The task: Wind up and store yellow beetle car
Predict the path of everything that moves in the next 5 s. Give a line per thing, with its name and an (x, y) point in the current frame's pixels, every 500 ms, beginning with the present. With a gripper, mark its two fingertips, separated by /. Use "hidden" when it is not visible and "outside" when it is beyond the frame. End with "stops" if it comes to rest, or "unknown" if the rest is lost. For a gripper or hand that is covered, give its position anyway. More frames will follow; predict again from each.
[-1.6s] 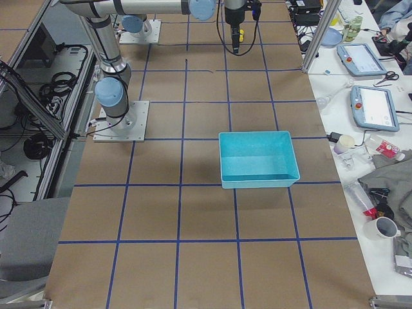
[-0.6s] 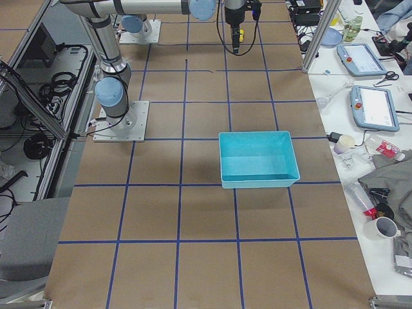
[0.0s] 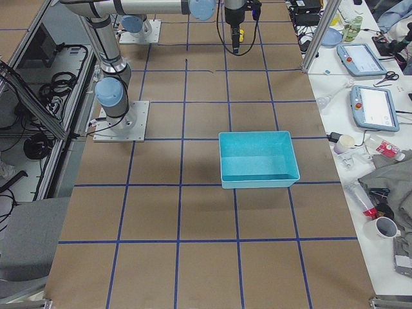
robot's left gripper: outside outside outside outside outside outside (229, 12)/(242, 13) (232, 28)/(245, 28) (232, 34)/(245, 35) (234, 37)/(245, 38) (238, 37)/(244, 37)

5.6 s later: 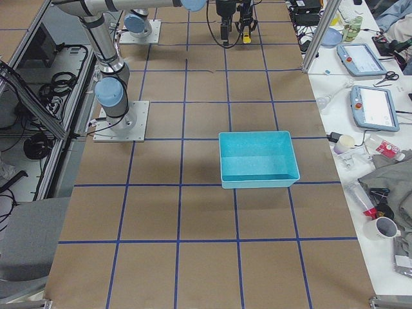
yellow beetle toy car: (247, 37) (246, 38) (246, 39) (246, 39) (245, 37) (245, 34) (245, 31) (244, 28) (244, 26) (244, 39) (244, 55)
robot's left gripper: (243, 41)/(249, 40) (242, 44)/(248, 43) (242, 44)/(248, 44) (243, 43)/(249, 42) (242, 41)/(248, 40) (242, 38)/(248, 38) (241, 35)/(247, 35) (240, 32)/(246, 31) (240, 30)/(246, 30) (240, 27)/(251, 27) (243, 17)/(255, 17)

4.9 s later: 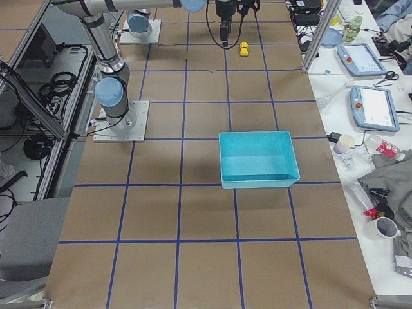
yellow beetle toy car: (244, 49) (245, 77) (245, 105) (246, 129) stops
robot's left gripper: (243, 20)/(255, 20) outside/(251, 4) outside outside outside outside outside stops
robot's right gripper: (229, 35)/(226, 47) (229, 35)/(226, 47) (229, 35)/(226, 47) (231, 35)/(227, 48) (241, 48)/(232, 61) (250, 66)/(234, 75) (258, 80)/(241, 87) (258, 104)/(241, 107) (255, 120)/(240, 121) (253, 128)/(238, 129) (252, 130)/(239, 131)

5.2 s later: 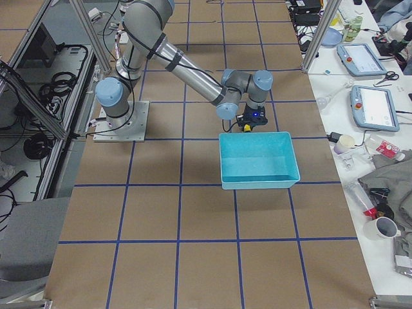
yellow beetle toy car: (247, 129) (250, 126) (251, 123) (250, 120) (252, 135) (254, 154) (254, 164) stops
robot's right gripper: (250, 131)/(241, 131) (252, 128)/(245, 129) (253, 112)/(246, 115) (252, 116)/(247, 122) (248, 143)/(248, 151) (254, 158)/(254, 165) (253, 161)/(253, 168) (257, 151)/(258, 166) (257, 111)/(262, 126) (245, 64)/(251, 77) (233, 39)/(239, 52)

